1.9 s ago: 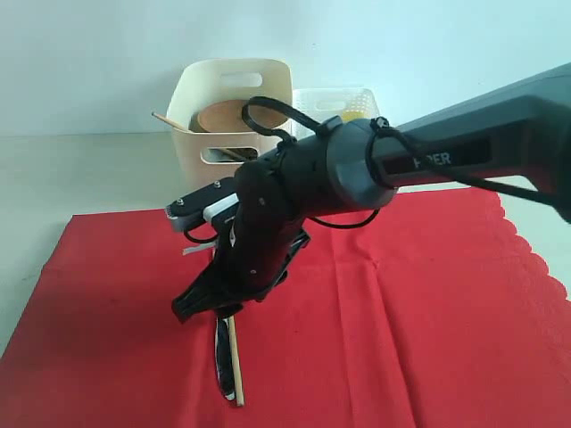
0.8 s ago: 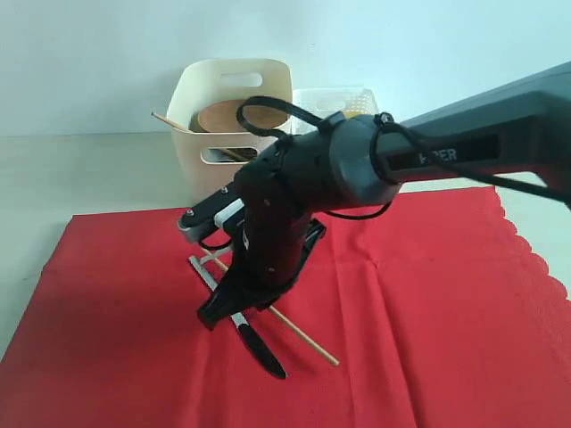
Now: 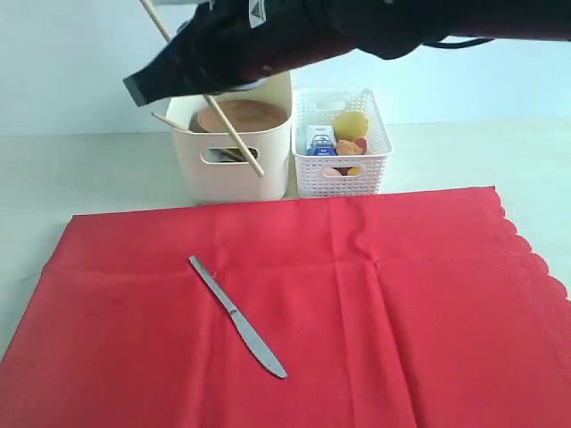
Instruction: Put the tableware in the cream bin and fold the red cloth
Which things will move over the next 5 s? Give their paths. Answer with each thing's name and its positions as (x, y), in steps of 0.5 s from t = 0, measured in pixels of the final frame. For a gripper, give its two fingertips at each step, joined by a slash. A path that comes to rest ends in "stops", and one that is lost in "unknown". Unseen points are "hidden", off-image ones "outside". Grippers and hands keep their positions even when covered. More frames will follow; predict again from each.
wooden chopstick: (200, 85) (218, 11) (245, 29) hidden hidden (277, 114) stops
robot's right gripper: (180, 63)/(187, 60) outside outside (253, 52)/(258, 51) (248, 91)/(275, 84) (286, 100)/(316, 92) (322, 147)/(354, 138) (265, 192)/(296, 187) (181, 278)/(214, 271) (219, 302)/(246, 282) (205, 310)/(231, 287)

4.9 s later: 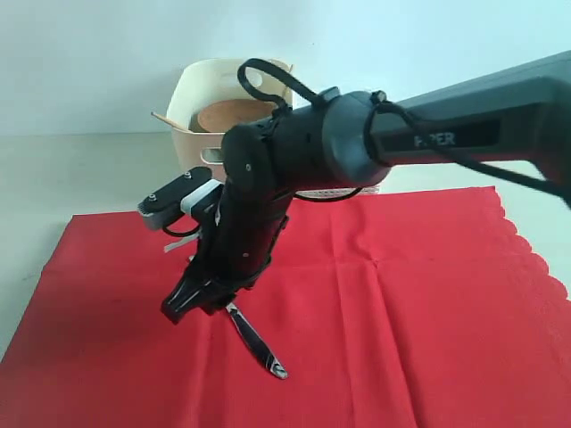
metal table knife: (237, 317) (237, 317) (239, 314) (233, 292) (202, 187) (201, 138) (210, 107) (219, 76) (214, 119) (212, 132) (212, 132)
robot's right gripper: (203, 308)/(229, 285) (212, 317)/(237, 294) (221, 310)/(230, 302) (218, 298)/(226, 291) (187, 192)/(197, 185) (187, 13)/(199, 8) outside (216, 62)/(225, 58) (222, 120)/(246, 106) (271, 76)/(282, 70) (334, 73)/(335, 73)

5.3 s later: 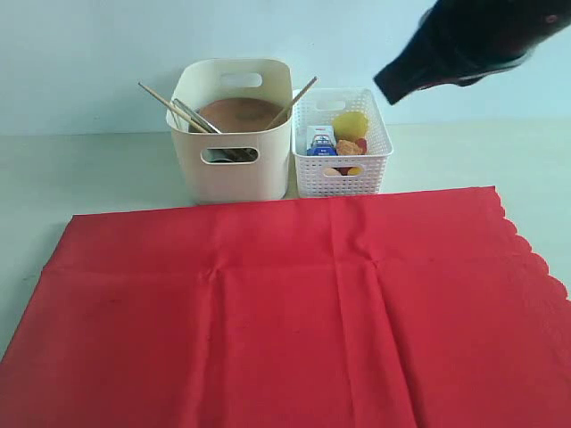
robot's left gripper: outside outside outside outside outside outside outside outside outside (36, 300)/(37, 300) (31, 306)/(52, 298)
robot's right gripper: (419, 74)/(420, 74) outside outside (499, 246)/(499, 245) (437, 260)/(437, 259) (436, 257)/(436, 257) (436, 257)/(436, 257) (434, 257)/(434, 257) (439, 262)/(439, 261) (476, 297)/(476, 297) (522, 317)/(522, 317)

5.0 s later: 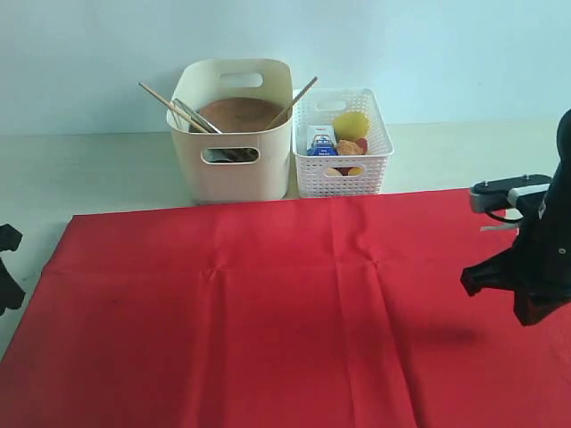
red cloth: (291, 317) (291, 317) (291, 317) (291, 318) (288, 317) (286, 315) (315, 318) (368, 313) (407, 312) (419, 311) (424, 310)
robot's left gripper: (33, 306)/(49, 301) (32, 309)/(77, 291) (46, 321)/(88, 303) (84, 345)/(116, 317) (117, 341)/(119, 339) (99, 281)/(101, 281) (218, 291)/(219, 290) (339, 238)/(341, 237) (462, 246)/(464, 245) (508, 249)/(528, 244) (504, 216)/outside
robot's right gripper: (521, 315)/(521, 315) (497, 299)/(497, 299) (495, 302)/(495, 302) (490, 302)/(490, 302) (483, 306)/(483, 306) (432, 308)/(432, 308) (420, 313)/(420, 313) (422, 314)/(422, 314) (433, 307)/(433, 307) outside (560, 215)/(561, 214)

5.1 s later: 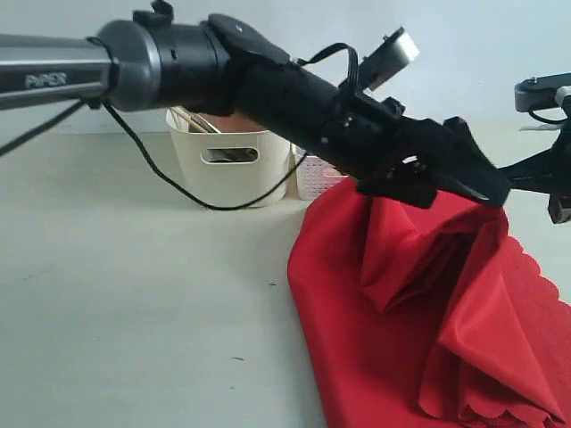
red cloth: (426, 309) (426, 309) (427, 309) (427, 306) (428, 307) (424, 311) (415, 317) (393, 328) (378, 331) (371, 326) (366, 321)
robot's left gripper: (469, 208)/(546, 206) (361, 257)/(420, 289) (387, 278)/(402, 301) (387, 283)/(388, 284) (389, 326)/(389, 327) (397, 379)/(398, 380) outside outside outside outside (301, 324)/(302, 324)
robot's right gripper: (553, 214)/(553, 214) (453, 223)/(454, 223) (465, 265)/(465, 265) (503, 227)/(503, 228) (534, 189)/(534, 189) (469, 180)/(469, 180) (433, 268)/(433, 268) (401, 329)/(401, 329) (413, 352)/(414, 352) (447, 208)/(447, 207) (402, 197)/(402, 197)

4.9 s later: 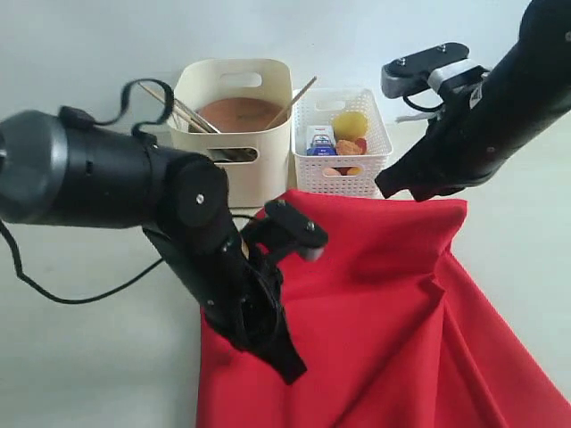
robot's left gripper: (303, 358)/(304, 358) (299, 291)/(300, 292) (298, 280)/(298, 280) (272, 271)/(272, 271) (276, 252)/(277, 252) (285, 322)/(286, 323) (278, 351)/(279, 351) (283, 331)/(283, 331) (296, 194)/(297, 194) (89, 99)/(90, 100) outside
robot's right gripper: (414, 194)/(414, 194) (394, 277)/(394, 277) (404, 338)/(405, 338) (511, 386)/(511, 386) (412, 320)/(413, 320) (392, 286)/(392, 286) (414, 204)/(414, 204) (447, 214)/(447, 214) (499, 167)/(515, 165) (480, 263)/(540, 256) (447, 318)/(511, 317)

